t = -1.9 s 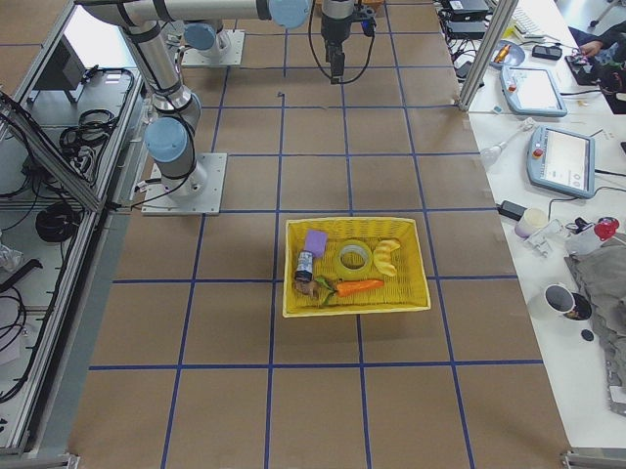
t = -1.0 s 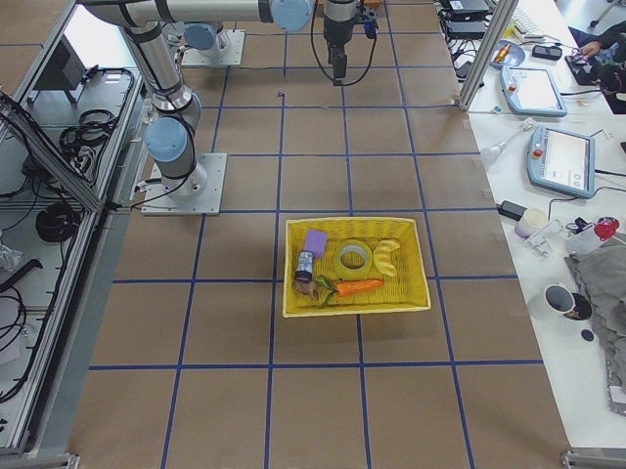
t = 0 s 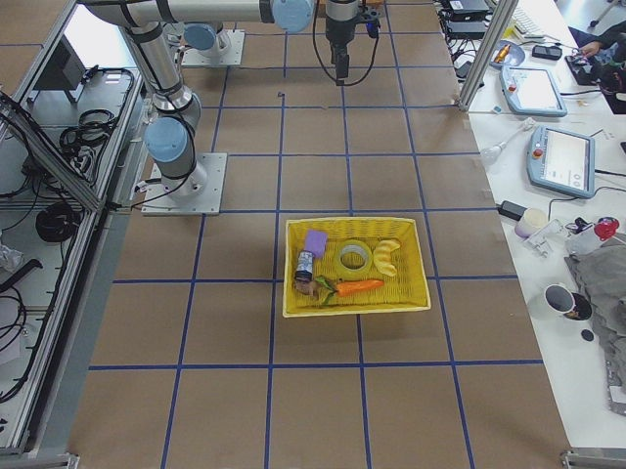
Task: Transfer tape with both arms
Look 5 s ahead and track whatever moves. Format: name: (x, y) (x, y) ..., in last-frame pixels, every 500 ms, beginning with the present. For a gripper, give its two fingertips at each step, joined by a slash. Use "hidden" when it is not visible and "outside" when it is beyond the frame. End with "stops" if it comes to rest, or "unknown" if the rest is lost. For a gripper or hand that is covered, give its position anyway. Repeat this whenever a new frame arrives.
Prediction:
yellow tape roll: (353, 259) (353, 259) (353, 259) (353, 259) (353, 259) (353, 259) (353, 259) (353, 259) (353, 259) (359, 239) (364, 220)
robot's right gripper: (335, 65)/(340, 85) (335, 65)/(340, 85) (335, 65)/(339, 85) (334, 65)/(338, 85) (341, 79)/(344, 100) (360, 138)/(356, 163) (364, 200)/(358, 226) (368, 229)/(361, 254) (362, 235)/(354, 257) (361, 244)/(357, 256) (366, 239)/(363, 245)

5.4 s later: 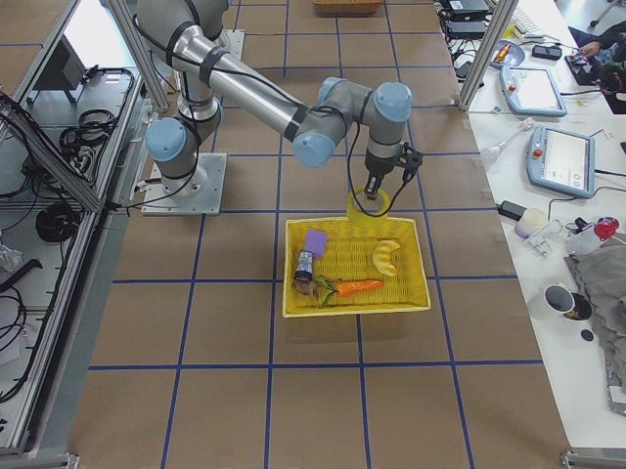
yellow tape roll: (368, 206) (365, 154) (354, 127) (339, 115) (324, 104) stops
robot's left gripper: outside outside outside outside outside outside outside outside/(332, 5) (327, 39)/(327, 51) (326, 70)/(327, 82) (326, 85)/(328, 95)
robot's right gripper: (374, 193)/(372, 199) (372, 127)/(369, 131) (354, 100)/(351, 103) (335, 95)/(333, 98) (325, 93)/(323, 96) (330, 86)/(325, 94) (351, 83)/(343, 100) (363, 99)/(358, 118) (348, 84)/(344, 103) (332, 76)/(330, 95) (329, 75)/(330, 95)

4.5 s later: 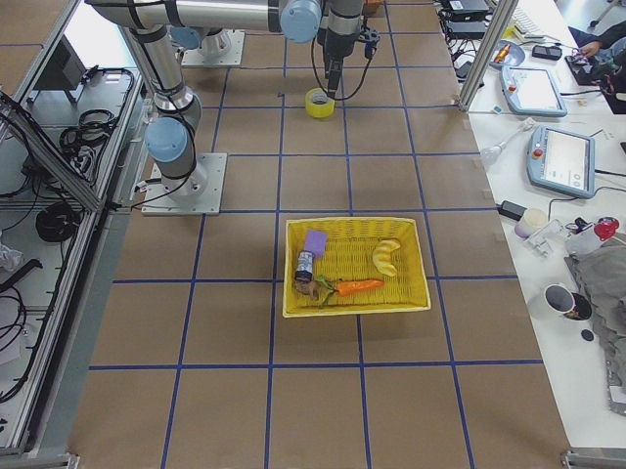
yellow tape roll: (320, 103) (320, 103) (326, 93) (332, 82) (335, 75) hidden hidden hidden hidden hidden hidden
robot's left gripper: (325, 72)/(327, 85) (327, 85)/(328, 96) (326, 96)/(327, 99) (332, 85)/(332, 89) (336, 52)/(335, 55) (338, 17)/(337, 20) outside outside outside outside outside

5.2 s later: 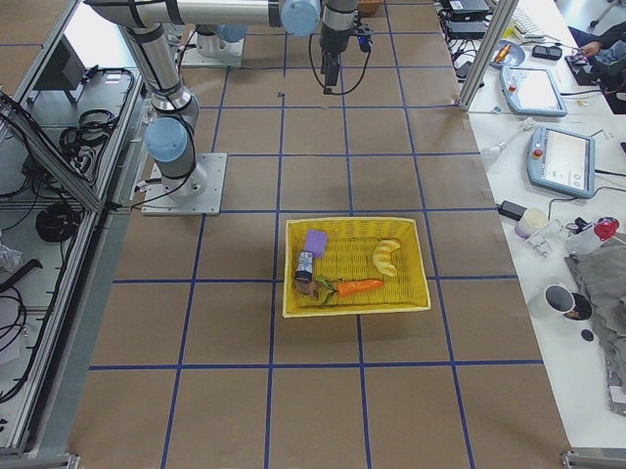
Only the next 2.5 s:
robot's left gripper: outside outside outside outside/(336, 0) outside outside

